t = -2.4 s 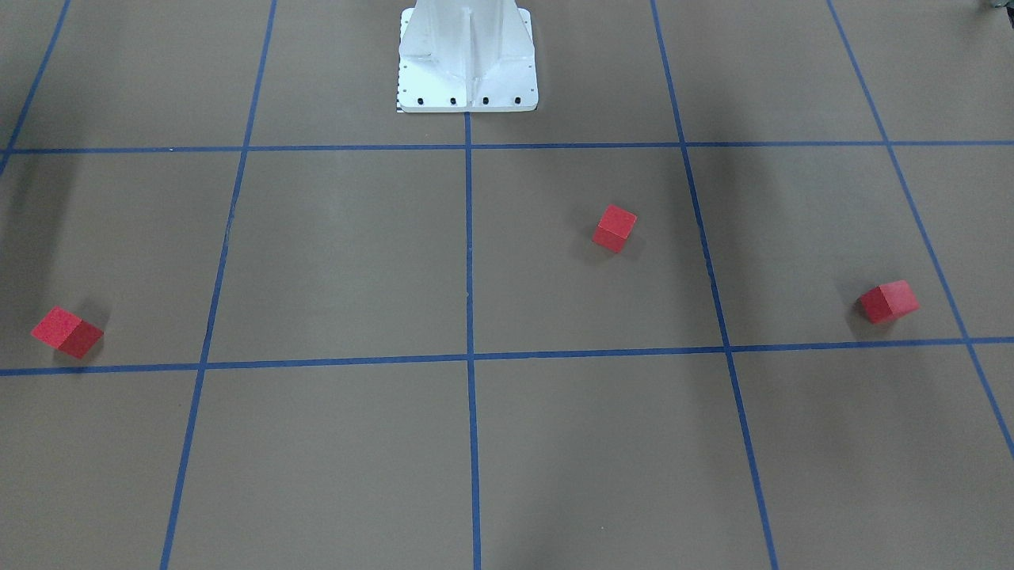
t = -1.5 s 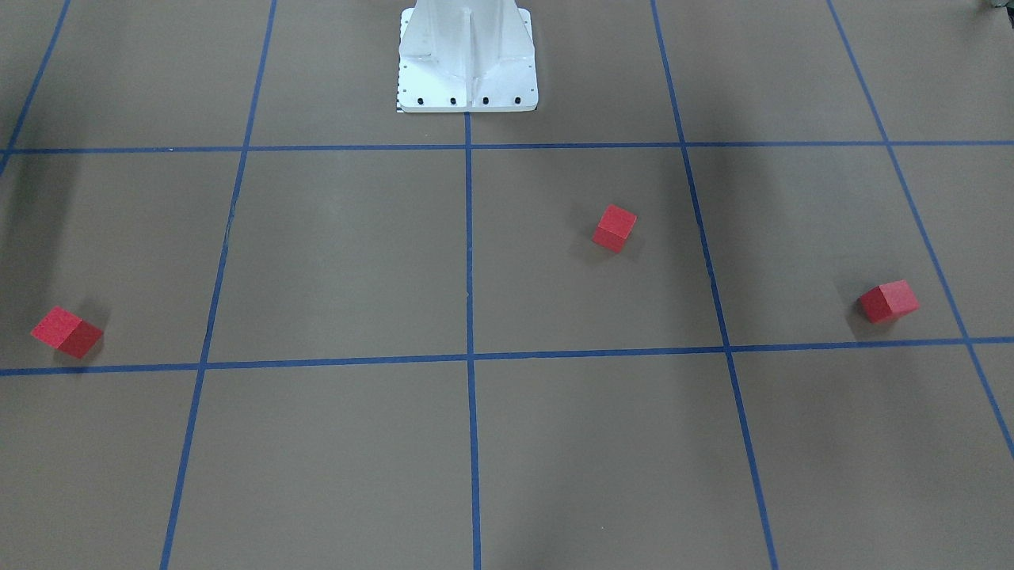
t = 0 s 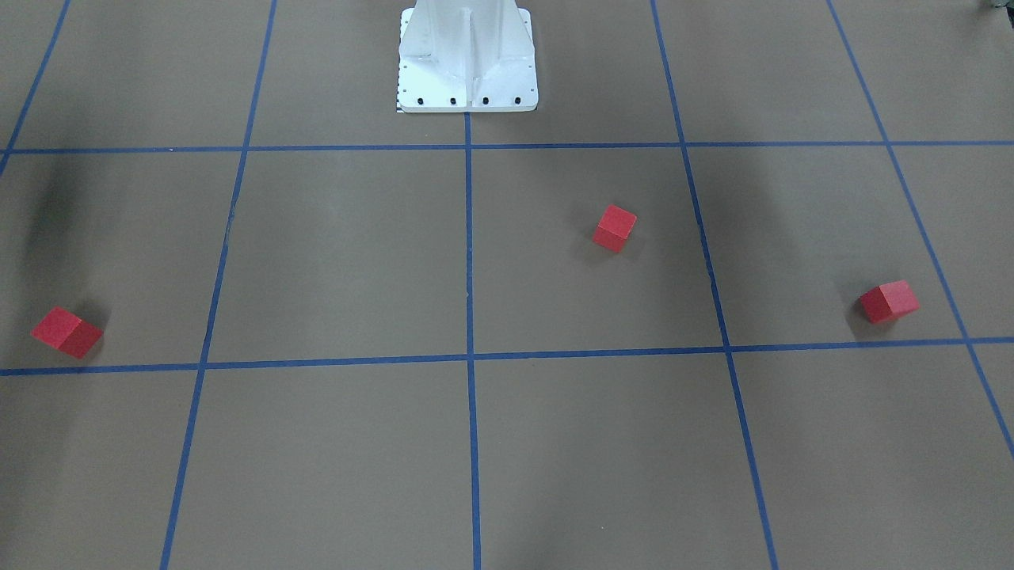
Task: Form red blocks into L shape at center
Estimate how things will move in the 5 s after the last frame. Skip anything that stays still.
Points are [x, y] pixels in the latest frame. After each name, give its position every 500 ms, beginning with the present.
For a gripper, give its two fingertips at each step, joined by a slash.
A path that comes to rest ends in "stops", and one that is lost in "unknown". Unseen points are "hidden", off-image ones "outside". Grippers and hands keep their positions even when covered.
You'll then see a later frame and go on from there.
red block: [68, 332] [68, 332] [68, 332] [68, 332] [68, 332] [68, 332] [102, 329] [143, 324] [189, 315] [276, 280] [362, 245]
robot's right gripper: outside [18, 314]/outside [48, 312]/outside [79, 295]/[19, 335] [90, 305]/[37, 351] [86, 308]/[36, 355] [82, 320]/[49, 349] [100, 325]/[66, 347] [214, 307]/[181, 321] [315, 269]/[280, 278] [414, 233]/[380, 236]

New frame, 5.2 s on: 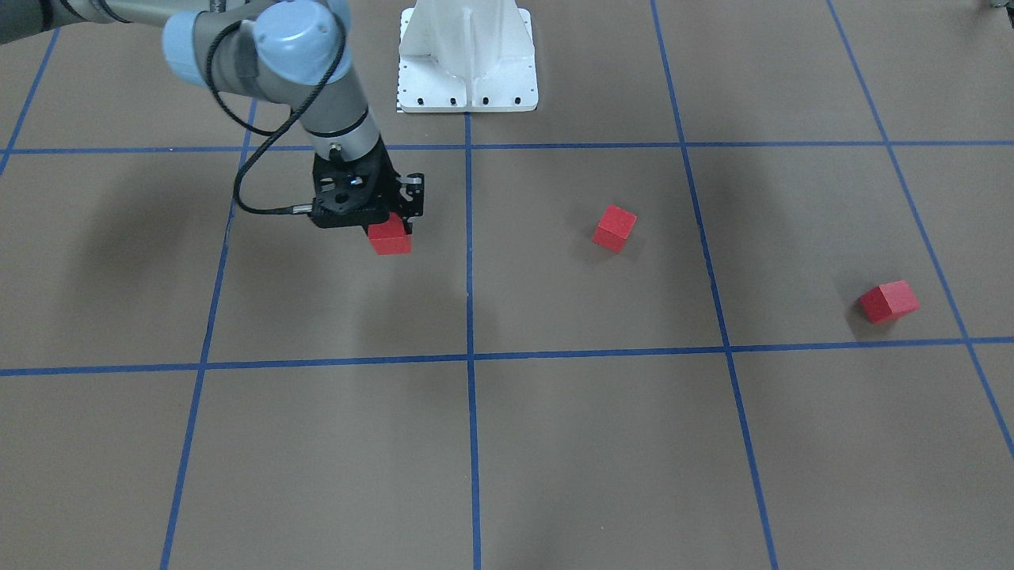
red block: [388, 234] [417, 228] [447, 223] [467, 218] stops
robot's left gripper: outside outside outside outside outside outside outside outside [995, 275]/[927, 246] [800, 267]/[745, 235] [677, 253]/[627, 225]
robot's right gripper: [438, 224]/[404, 225] [484, 220]/[453, 219] [487, 224]/[456, 223] [487, 223]/[456, 223] [488, 222]/[457, 222] [490, 222]/[454, 221] [498, 219]/[448, 219] [462, 238]/[401, 240] [268, 286]/[193, 297] [31, 287]/outside outside

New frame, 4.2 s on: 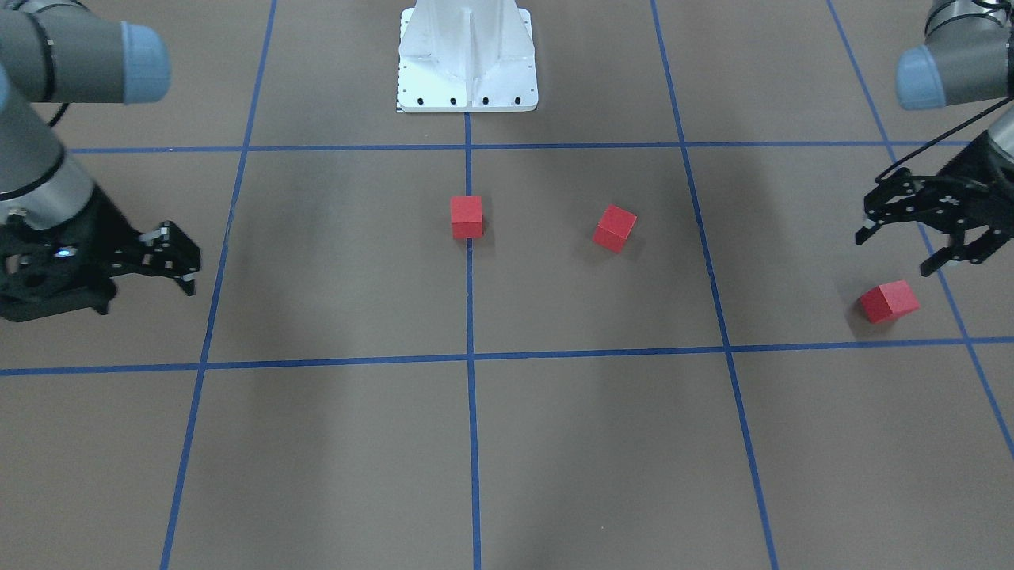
red block: [615, 228] [615, 228] [615, 228] [615, 228] [615, 228] [615, 228] [613, 229] [612, 229] [608, 230] [600, 231] [592, 232]
robot's left gripper: [917, 272]/[855, 242] [740, 264]/[687, 234] [665, 248]/[616, 221] [654, 235]/[606, 213] [638, 228]/[589, 207] [638, 231]/[591, 209] [639, 233]/[593, 212] [629, 233]/[597, 218] [627, 232]/[595, 218] [620, 231]/[591, 218] [605, 236]/[575, 222]
robot's right gripper: [168, 296]/[88, 313] outside outside stops

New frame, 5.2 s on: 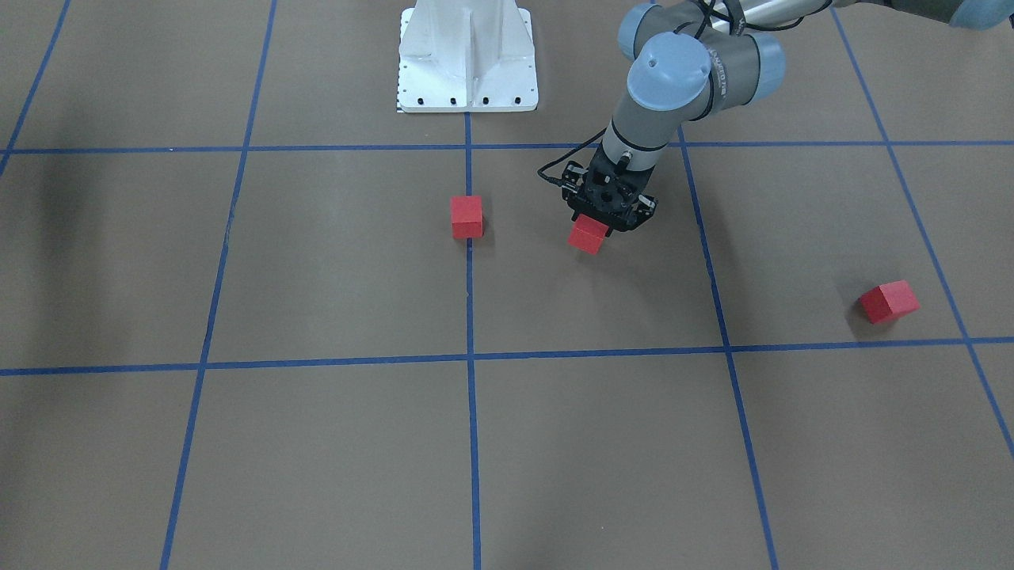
red block: [589, 233] [547, 260] [494, 263] [469, 259] stops
robot's left gripper: [601, 240]/[571, 227] [539, 272]/[506, 264] [492, 270]/[459, 267] [481, 253]/[448, 253] stops

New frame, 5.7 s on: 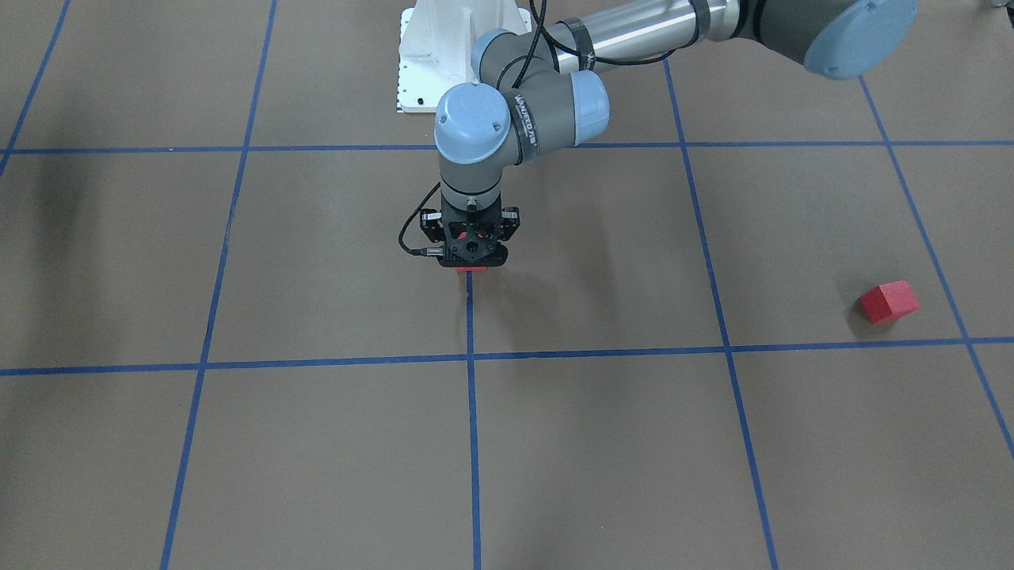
robot's left gripper: [485, 249]/[453, 250] [485, 249]/[454, 250] [492, 249]/[449, 249] [501, 235]/[445, 232] [622, 232]/[569, 213] [797, 263]/[749, 227] [914, 296]/[879, 248] [933, 302]/[904, 252] [936, 314]/[906, 265] [930, 319]/[898, 272] [915, 319]/[885, 272]

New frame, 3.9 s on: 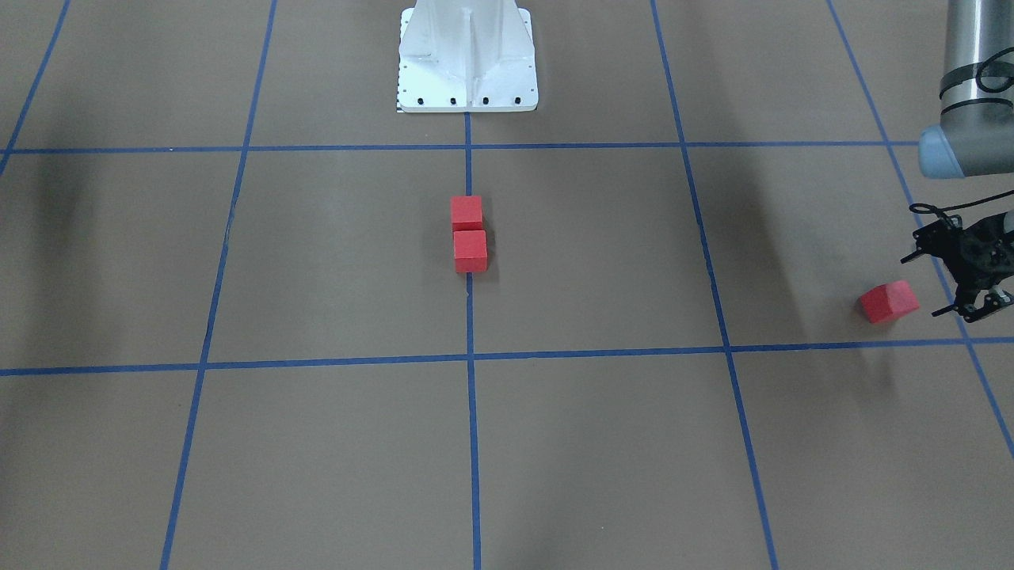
red block: [889, 301] [889, 301] [889, 301] [889, 301] [876, 306] [863, 310] [823, 307] [720, 287] [618, 267] [544, 253] [530, 250]
robot's left gripper: [936, 313]/[907, 264] [932, 319]/[900, 272] [916, 319]/[886, 272] [914, 319]/[886, 276] [910, 317]/[891, 290] [895, 327]/[876, 298] [852, 323]/[834, 293] [738, 315]/[727, 286] [626, 288]/[620, 259] [544, 269]/[541, 241] [530, 270]/[527, 242]

